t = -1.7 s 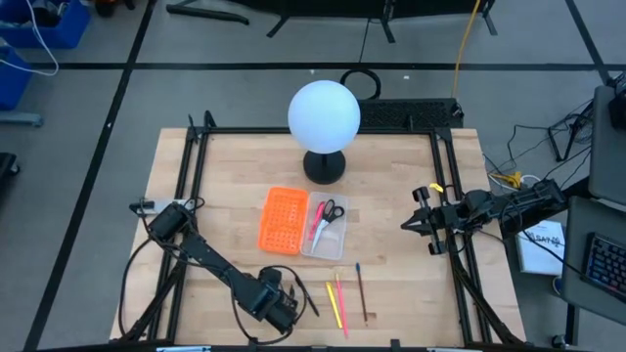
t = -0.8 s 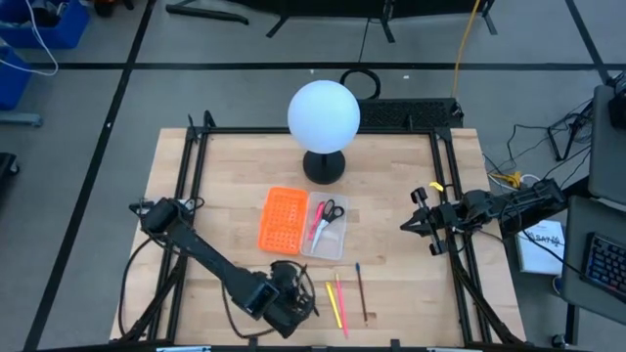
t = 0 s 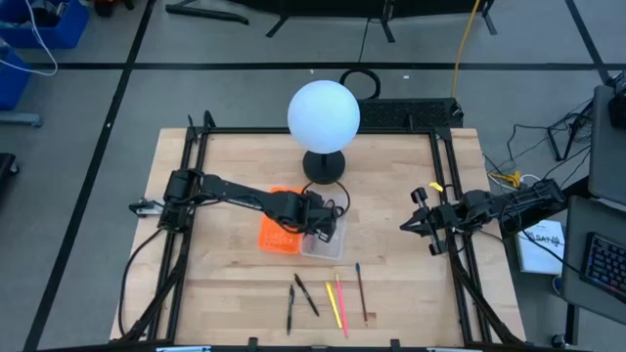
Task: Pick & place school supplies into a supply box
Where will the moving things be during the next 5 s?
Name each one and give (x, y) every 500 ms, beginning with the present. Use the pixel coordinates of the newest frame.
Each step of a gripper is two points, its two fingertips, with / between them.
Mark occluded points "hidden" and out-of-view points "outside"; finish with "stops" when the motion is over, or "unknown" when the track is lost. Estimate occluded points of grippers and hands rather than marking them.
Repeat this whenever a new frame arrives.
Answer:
robot's left gripper: (312, 222)/(314, 223) (318, 224)/(319, 225) (317, 226)/(323, 229) (312, 247)/(316, 250) (290, 303)/(291, 303) (321, 311)/(321, 312) (285, 247)/(285, 247) (261, 220)/(261, 221) (259, 214)/(259, 217) (255, 207)/(255, 210) (254, 205)/(254, 208)
robot's right gripper: (400, 227)/(400, 227) (400, 227)/(400, 227) (399, 227)/(399, 227) (399, 228)/(399, 228) (398, 229)/(398, 229) (397, 229)/(397, 229) (396, 230)/(396, 230) (396, 231)/(396, 231) (395, 215)/(395, 215) (359, 225)/(359, 225) (355, 280)/(355, 280)

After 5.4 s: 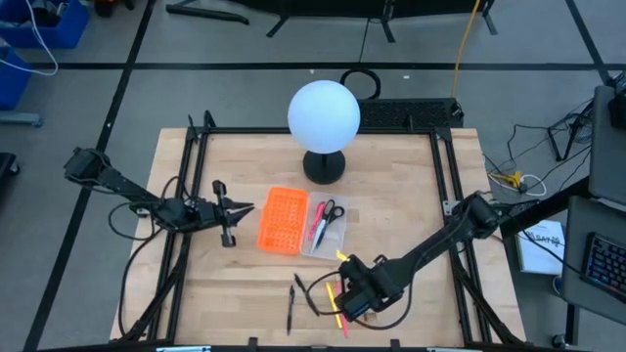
brown pencil with blue eraser: (362, 293) (362, 293) hidden hidden (354, 292) (354, 292) (359, 295) (373, 292) (375, 290) (355, 267) (323, 218)
robot's right gripper: (356, 284)/(356, 283) (353, 287)/(362, 279) (360, 277)/(370, 269) (358, 272)/(368, 265) (351, 270)/(361, 263) (350, 269)/(360, 263) (354, 274)/(361, 270) (360, 276)/(362, 274) (358, 276)/(359, 275) (341, 250)/(342, 249) (315, 192)/(316, 191)

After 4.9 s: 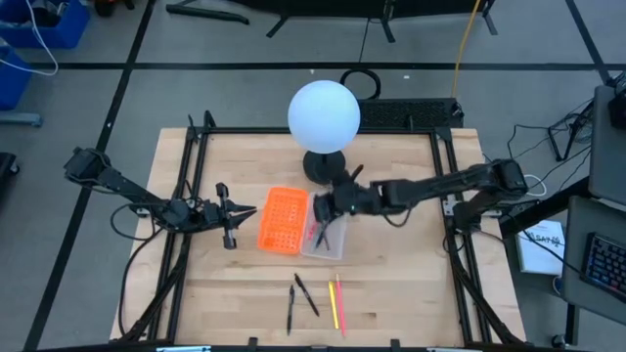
brown pencil with blue eraser: (322, 219) (327, 212) (333, 218) (333, 220) (334, 225) stops
robot's right gripper: (313, 198)/(315, 197) (322, 191)/(323, 191) (329, 194)/(330, 194) (329, 198)/(331, 198) (326, 200)/(330, 200) (324, 191)/(330, 188) (354, 194)/(355, 193) (373, 194)/(373, 193) (376, 204)/(376, 204) (382, 202)/(382, 202) (381, 204)/(381, 203)

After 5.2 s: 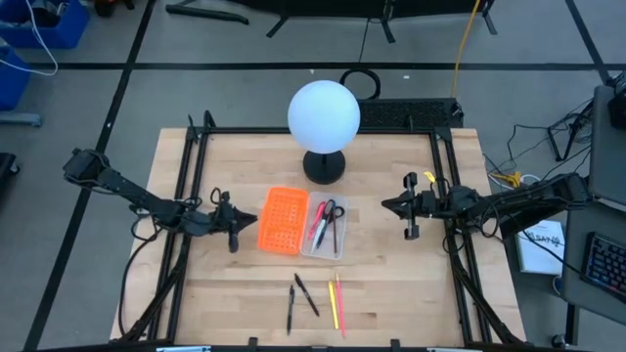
black pen: (291, 309) (291, 309) (291, 309) hidden hidden hidden (291, 309) (291, 309) hidden hidden (308, 290)
robot's left gripper: (258, 218)/(258, 220) (265, 230)/(266, 232) (269, 265)/(271, 267) (283, 300)/(285, 302) (283, 316)/(288, 320) (286, 308)/(297, 316) (283, 310)/(294, 317) (277, 306)/(288, 313) (277, 308)/(280, 310) (287, 307)/(288, 308) (304, 289)/(306, 290)

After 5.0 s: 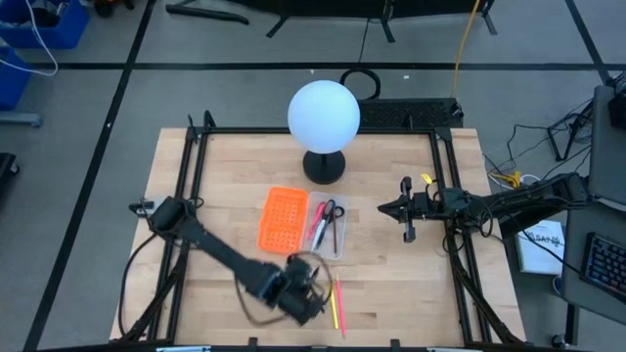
black pen: (308, 290) (317, 238) (316, 218) (317, 220) stops
robot's left gripper: (304, 289)/(306, 290) (320, 235)/(321, 236) (316, 217)/(317, 218) (315, 222)/(316, 223) (314, 224)/(316, 225) (312, 224)/(320, 229) (300, 187)/(308, 196) (261, 201)/(261, 202) (256, 226)/(256, 226) (248, 224)/(248, 225) (249, 225)/(249, 226)

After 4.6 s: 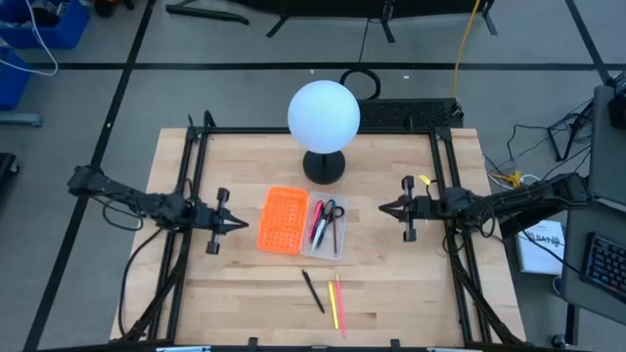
black pen: (313, 291) (313, 291) (313, 291) (313, 291) hidden hidden (313, 291) (308, 288) (302, 283) (294, 280) (280, 280)
robot's left gripper: (249, 225)/(249, 225) (250, 226)/(250, 226) (256, 234)/(255, 235) (292, 275)/(290, 278) (321, 293)/(310, 302) (321, 293)/(312, 299) (310, 297)/(308, 298) (302, 284)/(302, 284) (300, 286)/(299, 286) (305, 287)/(298, 287) (304, 282)/(300, 282)

